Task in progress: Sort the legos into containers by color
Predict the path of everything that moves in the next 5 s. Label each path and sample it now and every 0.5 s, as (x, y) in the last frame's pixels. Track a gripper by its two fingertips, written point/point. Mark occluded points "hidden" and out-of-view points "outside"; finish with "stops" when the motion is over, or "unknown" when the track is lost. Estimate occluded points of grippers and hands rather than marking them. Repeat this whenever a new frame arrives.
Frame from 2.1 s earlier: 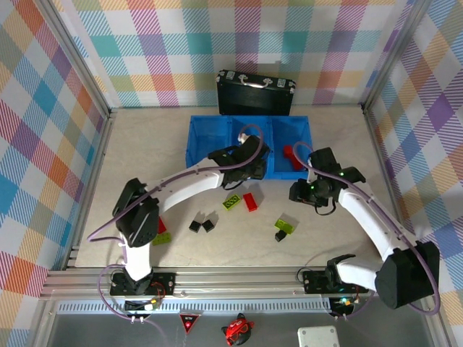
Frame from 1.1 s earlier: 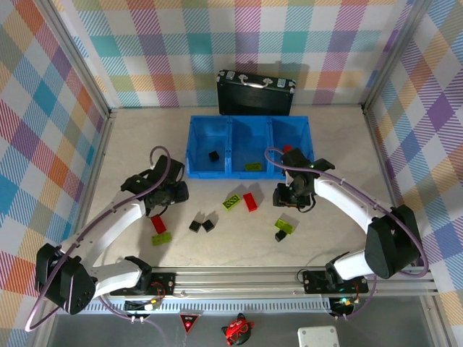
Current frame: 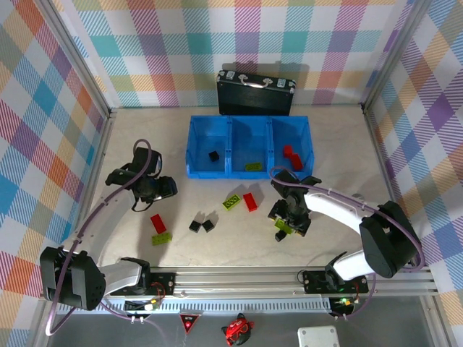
lime green lego brick: (284, 226) (284, 226) (283, 226) (283, 226) (275, 206) (259, 182) (250, 168) (246, 161) (247, 157) stops
robot's right gripper: (276, 220)/(296, 231) (275, 220)/(293, 231) (275, 222)/(290, 231) (275, 222)/(290, 230) (267, 205)/(283, 208) (252, 180)/(268, 181) (241, 166)/(256, 166) (239, 159)/(254, 159) (239, 155)/(254, 155) (239, 152)/(257, 152) (244, 159)/(263, 160)

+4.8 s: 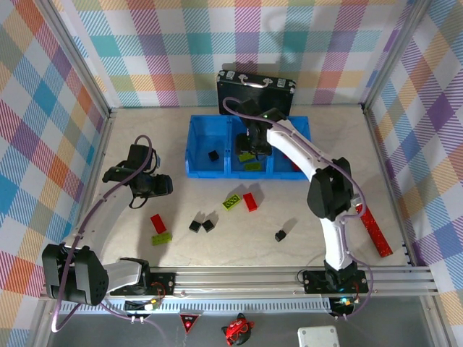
red lego brick: (158, 224) (158, 224) (158, 224) (158, 224) (158, 224) (158, 223) (162, 215) (184, 197) (201, 187) (208, 183) (209, 182)
robot's left gripper: (154, 190)/(167, 187) (156, 195)/(169, 192) (164, 208)/(177, 205) (151, 226)/(166, 219) (149, 226)/(161, 218) (151, 221)/(159, 217) (156, 211)/(162, 207) (179, 192)/(185, 188) (200, 184)/(205, 180) (206, 179)/(210, 174) (207, 178)/(211, 173)
robot's right gripper: (241, 152)/(260, 152) (248, 172)/(267, 172) (252, 182)/(270, 182) (254, 186)/(272, 186) (255, 187)/(273, 187) (254, 188)/(272, 188) (247, 191)/(263, 192) (227, 196)/(240, 198) (210, 191)/(220, 193) stops

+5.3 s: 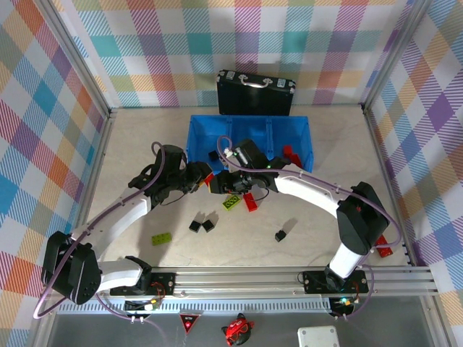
red lego brick: (210, 181) (210, 181) (212, 180) (240, 166) (281, 156) (287, 160) (286, 160) (288, 163) stops
robot's left gripper: (207, 177)/(211, 172) (207, 177)/(211, 171) (205, 179)/(212, 170) (193, 182)/(202, 173) (186, 184)/(195, 175) (184, 186)/(194, 177) (183, 192)/(193, 183) (187, 200)/(198, 193) (190, 212)/(202, 211) (190, 224)/(203, 227) (189, 224)/(200, 227)
robot's right gripper: (211, 190)/(218, 190) (210, 185)/(216, 185) (212, 183)/(217, 183) (238, 173)/(243, 173) (279, 162)/(285, 164) (284, 162)/(290, 163) (283, 160)/(290, 161) (283, 157)/(292, 158) (287, 152)/(297, 153) (288, 154)/(298, 155) (289, 159)/(299, 160)

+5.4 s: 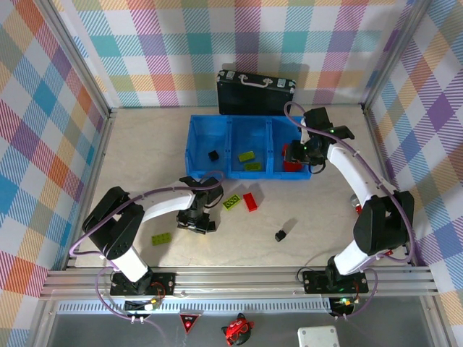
black lego brick: (195, 226) (194, 226) hidden hidden hidden (204, 154) (206, 155) stops
robot's left gripper: (187, 228)/(198, 231) (189, 228)/(197, 230) (193, 217)/(200, 218) (199, 189)/(206, 190) (198, 170)/(205, 171) (201, 157)/(208, 157) (202, 157)/(209, 157) (201, 160)/(210, 161) (202, 155)/(212, 156) (194, 154)/(205, 154) (169, 161)/(180, 160)
robot's right gripper: (289, 158)/(300, 160) (290, 161)/(301, 163) (291, 165)/(302, 166) (294, 171)/(305, 173) (297, 176)/(308, 178) (297, 179)/(309, 181) (298, 183)/(310, 185) (298, 185)/(310, 187) (297, 185)/(309, 187) (294, 186)/(306, 188) (281, 196)/(293, 197)

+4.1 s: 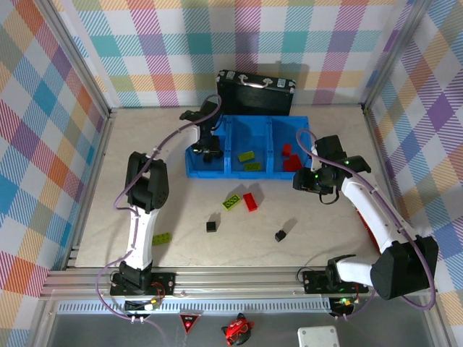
red lego brick: (250, 202) (250, 202) (250, 202) (250, 202) (250, 202) (250, 202) (251, 201) (252, 201) (259, 194) (273, 177) (288, 160)
robot's left gripper: (202, 151)/(212, 152) (192, 156)/(203, 156) (164, 163)/(175, 162) (158, 172)/(169, 171) (156, 172)/(166, 170) stops
robot's right gripper: (297, 185)/(308, 187) (292, 187)/(304, 189) (279, 199)/(291, 200) (258, 208)/(269, 206) (243, 200)/(255, 197) (243, 203)/(256, 199) (244, 204)/(254, 201) (246, 203)/(255, 201) (258, 198)/(267, 196) (282, 188)/(292, 188) (286, 161)/(295, 161)

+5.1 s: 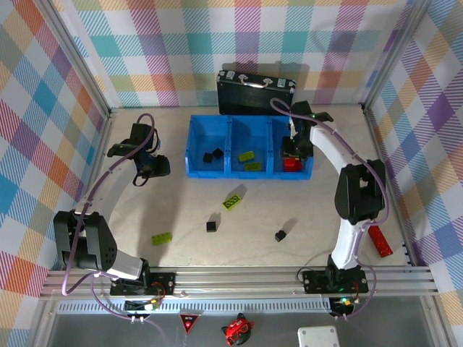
red lego brick: (291, 156) (282, 153) (281, 156) stops
robot's left gripper: (154, 171)/(164, 170) (154, 172)/(164, 170) (154, 172)/(164, 170) (154, 172)/(164, 170) (157, 173)/(167, 172) (171, 181)/(181, 180) (165, 206)/(176, 203) (149, 233)/(169, 223) (148, 241)/(172, 227) (155, 239)/(174, 230) (159, 238)/(177, 230)
robot's right gripper: (285, 157)/(294, 158) (277, 151)/(285, 153) (277, 155)/(285, 157) (278, 154)/(287, 156) (283, 154)/(293, 156) (284, 168)/(295, 170) (282, 173)/(292, 175) (280, 172)/(289, 174) stops

